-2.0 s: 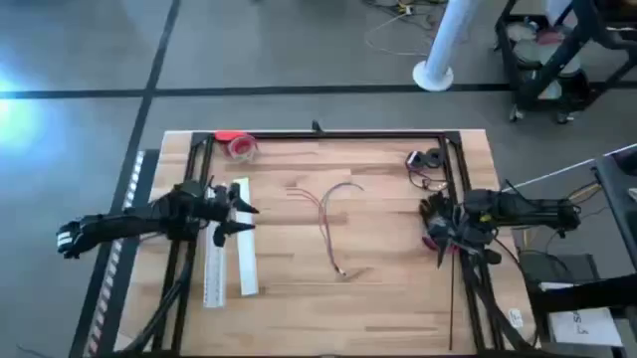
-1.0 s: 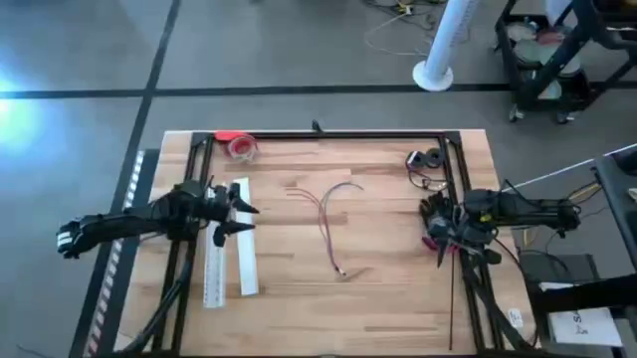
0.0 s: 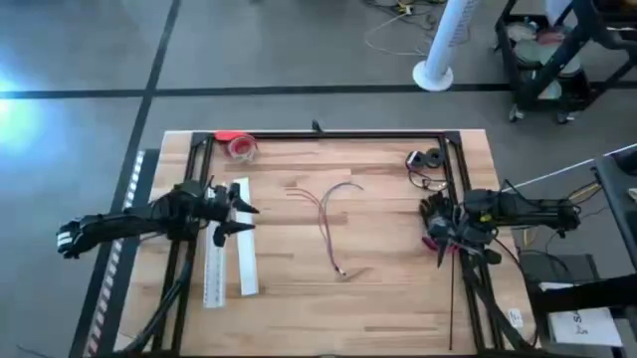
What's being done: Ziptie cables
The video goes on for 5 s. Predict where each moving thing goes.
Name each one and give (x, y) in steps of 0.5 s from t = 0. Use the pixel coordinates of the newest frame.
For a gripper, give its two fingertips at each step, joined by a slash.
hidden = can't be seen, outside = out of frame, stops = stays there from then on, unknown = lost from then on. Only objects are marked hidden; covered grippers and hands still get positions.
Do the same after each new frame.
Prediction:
left gripper: (260, 212)/(256, 227) (260, 212)/(256, 227) (260, 212)/(256, 227) (258, 208)/(255, 224) (254, 199)/(252, 217) (253, 188)/(251, 205) (261, 182)/(259, 195) (272, 188)/(271, 200) (283, 216)/(279, 229) (308, 245)/(305, 259) (337, 258)/(334, 273)
right gripper: (438, 267)/(441, 262) (438, 267)/(441, 262) (438, 267)/(441, 262) (431, 258)/(435, 258) (414, 236)/(422, 251) (411, 225)/(416, 244) (415, 226)/(423, 248) (405, 200)/(406, 219) (390, 190)/(387, 202) (380, 199)/(379, 206) (376, 207)/(376, 210)

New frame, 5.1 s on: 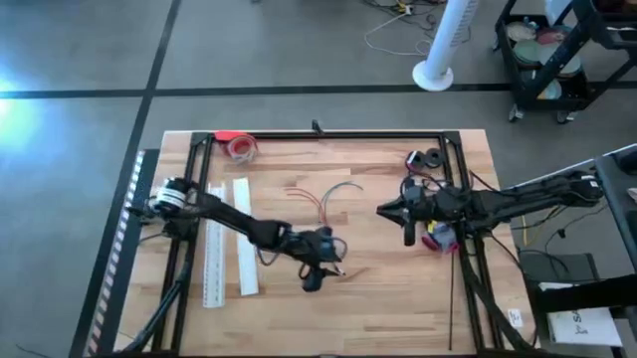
multicolored wire bundle: (324, 218) (324, 218) (330, 212) (336, 210) (331, 220) (329, 221) (327, 220) stops
left gripper: (341, 260)/(339, 274) (341, 263)/(338, 276) (347, 249)/(346, 253) (356, 209)/(356, 212) (348, 189)/(348, 192) (335, 188)/(335, 191) (315, 182)/(315, 188) (302, 183)/(299, 194) (313, 206)/(311, 218) (336, 240)/(337, 250) (343, 261)/(343, 271)
right gripper: (376, 208)/(376, 212) (376, 208)/(376, 221) (378, 205)/(378, 215) (378, 201)/(378, 206) (378, 205)/(378, 207) (383, 221)/(383, 223) (383, 230)/(383, 234) (384, 242)/(385, 252) (410, 279)/(413, 290) (440, 326)/(447, 333) (447, 342)/(456, 345)

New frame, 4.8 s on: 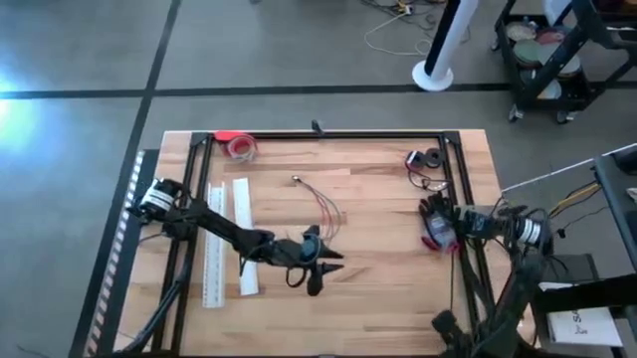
left gripper: (344, 257)/(344, 266) (340, 268)/(340, 278) stops

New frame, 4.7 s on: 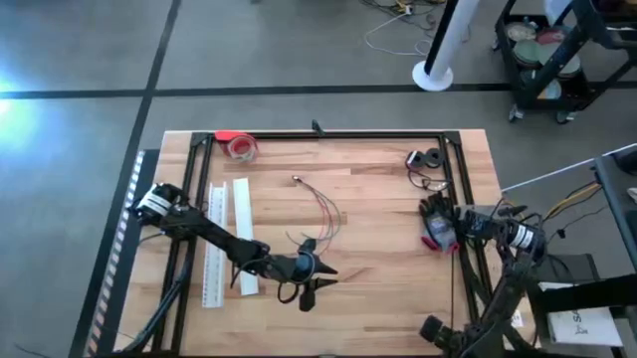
black zip tie: (452, 298) (447, 296) (443, 293) (446, 294) (450, 296) (446, 293) (430, 280) (391, 242) (356, 244) (349, 246) (346, 246)
left gripper: (338, 272)/(338, 281) (339, 272)/(338, 281) (339, 271)/(338, 281) (339, 271)/(338, 280) (339, 271)/(338, 280) (338, 269)/(338, 279) (336, 266)/(335, 275) (345, 263)/(345, 271) (346, 250)/(346, 260) (342, 250)/(342, 259) (340, 247)/(340, 256)
right gripper: (448, 340)/(454, 342) (440, 336)/(444, 338) (432, 333)/(435, 334) (429, 332)/(432, 333) (427, 333)/(430, 334) (417, 326)/(419, 328) (393, 308)/(394, 311) (352, 262)/(353, 265) (339, 252)/(339, 255) (335, 248)/(335, 251) (333, 246)/(333, 249)

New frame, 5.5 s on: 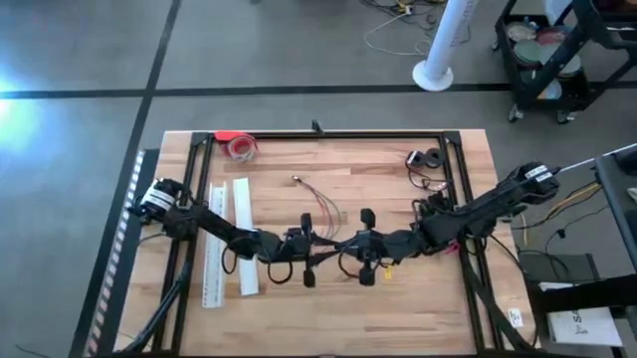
black zip tie: (347, 245) (347, 245) (347, 245) (347, 247) (345, 248) (345, 248) (345, 247) (342, 239) (336, 228) (334, 224) (334, 222)
left gripper: (340, 244)/(340, 252) (341, 246)/(341, 249) (341, 246)/(341, 249) (341, 246)/(341, 249) (341, 249)/(341, 251) (341, 248)/(341, 250) (341, 247)/(341, 249) (339, 236)/(340, 242) (336, 219)/(340, 232) (333, 211)/(339, 223) (334, 211)/(338, 219)
right gripper: (333, 246)/(333, 248) (333, 246)/(333, 248) (338, 242)/(338, 249) (345, 240)/(345, 252) (337, 246)/(337, 250) (337, 246)/(337, 250) (337, 246)/(337, 249) (337, 236)/(337, 238) (336, 222)/(335, 224) stops

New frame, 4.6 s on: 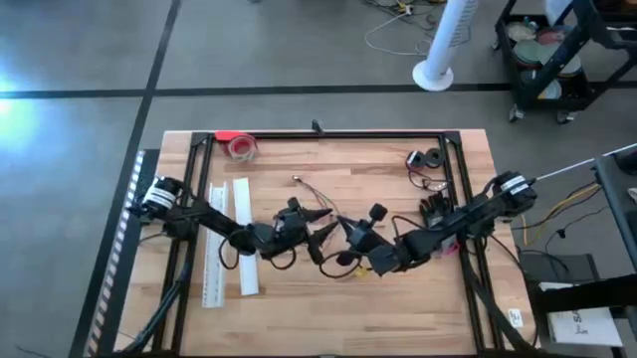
black zip tie: (333, 223) (334, 222) (335, 222) (344, 238) (344, 247) (344, 248) (344, 247) (344, 245) stops
left gripper: (332, 210)/(338, 222) (334, 211)/(338, 219) (336, 212)/(338, 216) (344, 236)/(344, 239) (344, 247)/(344, 251) (344, 247)/(344, 251) (344, 246)/(344, 251) (344, 241)/(344, 248) (345, 235)/(345, 242) stops
right gripper: (336, 215)/(335, 217) (336, 218)/(334, 222) (335, 222)/(332, 227) (342, 233)/(341, 246) (338, 245)/(338, 252) (339, 248)/(339, 251) (339, 247)/(339, 250) (339, 244)/(339, 247) (340, 238)/(340, 241) stops

